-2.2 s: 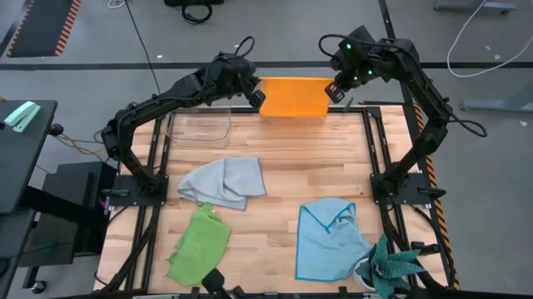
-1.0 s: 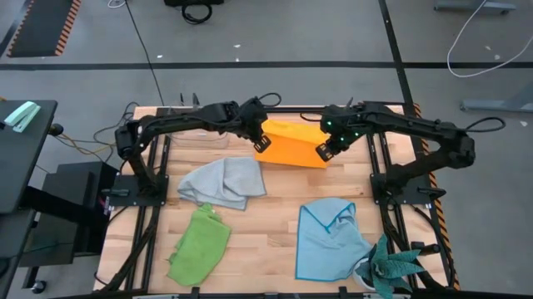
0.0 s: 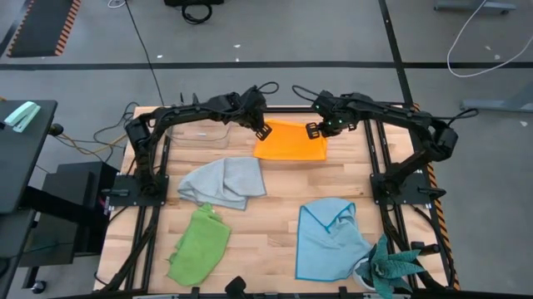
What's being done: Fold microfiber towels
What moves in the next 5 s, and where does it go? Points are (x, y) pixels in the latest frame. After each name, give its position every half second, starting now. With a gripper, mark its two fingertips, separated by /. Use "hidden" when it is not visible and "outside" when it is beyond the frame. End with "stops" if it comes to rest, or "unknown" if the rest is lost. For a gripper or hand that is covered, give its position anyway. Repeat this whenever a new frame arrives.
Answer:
robot's left gripper: (261, 122)/(261, 122) (262, 122)/(262, 122) (260, 133)/(260, 133) (260, 130)/(260, 130) (258, 120)/(259, 121) (259, 120)/(260, 121) (257, 115)/(260, 119) (267, 121)/(270, 126) (263, 122)/(264, 125) (265, 128)/(266, 129) (268, 127)/(268, 128)
robot's right gripper: (324, 135)/(324, 135) (325, 139)/(325, 139) (331, 152)/(331, 152) (327, 142)/(327, 142) (324, 138)/(324, 138) (328, 136)/(329, 136) (322, 135)/(328, 134) (316, 131)/(324, 130) (310, 152)/(312, 152) (315, 156)/(315, 156) (316, 158)/(316, 158)

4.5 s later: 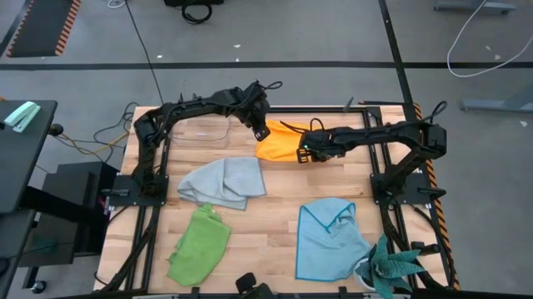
robot's right gripper: (315, 156)/(315, 156) (316, 158)/(316, 158) (316, 175)/(316, 175) (317, 177)/(317, 177) (319, 160)/(319, 160) (316, 157)/(316, 157) (313, 160)/(313, 160) (312, 160)/(312, 160) (311, 161)/(311, 161) (309, 163)/(309, 163) (309, 166)/(309, 166)

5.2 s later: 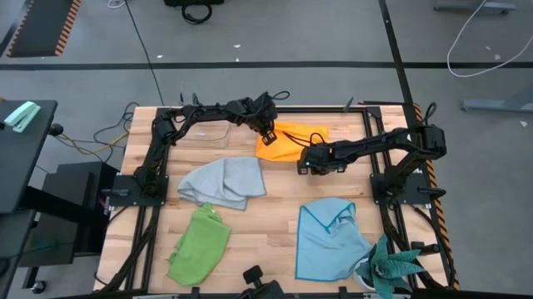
robot's left gripper: (269, 129)/(270, 129) (267, 129)/(267, 130) (276, 117)/(277, 118) (271, 120)/(271, 121) (270, 127)/(271, 128) (268, 128)/(269, 129) (269, 128)/(270, 129) (269, 128)/(270, 130) (270, 121)/(271, 122) (264, 125)/(265, 126) (264, 126)/(265, 126)
robot's right gripper: (314, 171)/(314, 171) (314, 160)/(314, 160) (317, 161)/(317, 161) (318, 177)/(318, 177) (303, 162)/(303, 162) (302, 158)/(302, 158) (312, 156)/(312, 156) (322, 176)/(322, 176) (316, 166)/(316, 166) (313, 151)/(313, 151) (321, 162)/(321, 162)

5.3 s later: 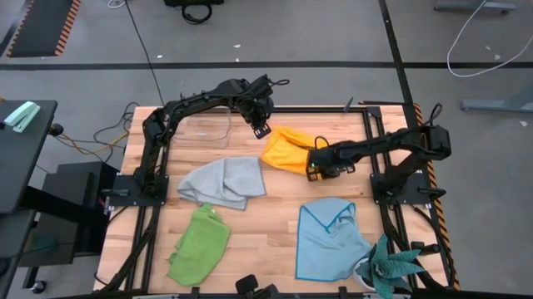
robot's left gripper: (262, 127)/(263, 128) (277, 134)/(278, 136) (283, 142)/(285, 146) (286, 138)/(288, 142) (285, 138)/(286, 141) (281, 140)/(281, 141) (270, 128)/(271, 128) (261, 145)/(262, 146) (274, 159)/(274, 159) (274, 163)/(274, 164) (275, 163)/(276, 164)
robot's right gripper: (327, 179)/(327, 179) (326, 186)/(326, 186) (325, 183)/(325, 183) (318, 185)/(319, 185) (314, 187)/(314, 187) (315, 180)/(315, 180) (296, 157)/(296, 157) (296, 142)/(297, 142) (296, 142)/(298, 141) (293, 149)/(296, 147) (286, 141)/(289, 139)

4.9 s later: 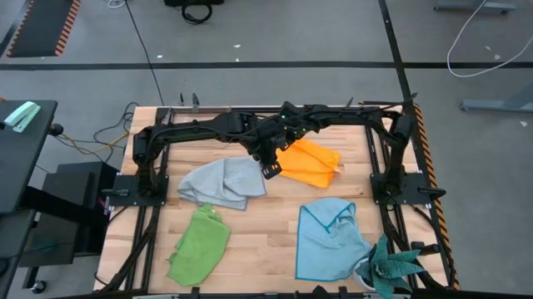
robot's left gripper: (275, 163)/(276, 164) (275, 163)/(276, 164) (276, 163)/(276, 164) (276, 163)/(276, 164) (277, 161)/(277, 161) (276, 160)/(277, 161) (276, 155)/(276, 155) (276, 155)/(276, 156) (279, 160)/(279, 162) (293, 151)/(293, 151) (304, 159)/(305, 160)
robot's right gripper: (285, 139)/(288, 137) (287, 142)/(289, 139) (287, 143)/(290, 140) (288, 139)/(288, 139) (282, 128)/(282, 128) (285, 125)/(286, 125) (284, 126)/(288, 123) (297, 131)/(301, 128) (327, 142)/(332, 140) (344, 145)/(349, 144) (346, 148)/(351, 147)

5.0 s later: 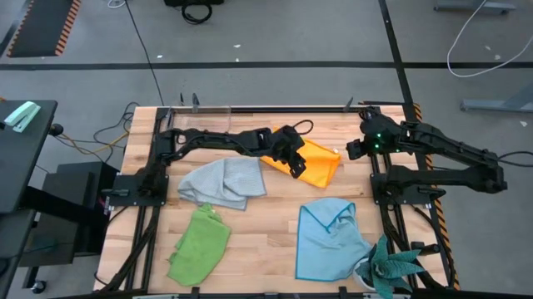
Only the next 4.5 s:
robot's left gripper: (304, 160)/(304, 161) (280, 172)/(280, 173) (270, 160)/(270, 160) (266, 142)/(266, 143) (273, 146)/(273, 147) (293, 160)/(293, 160) (294, 168)/(294, 169) (278, 167)/(279, 168) (276, 159)/(276, 160) (280, 155)/(280, 156)
robot's right gripper: (346, 149)/(350, 148) (347, 152)/(351, 151) (347, 152)/(351, 150) (345, 152)/(349, 150) (338, 151)/(343, 149) (340, 150)/(344, 148) (339, 150)/(344, 148) (337, 152)/(342, 150) (337, 153)/(341, 150) (335, 158)/(339, 155)

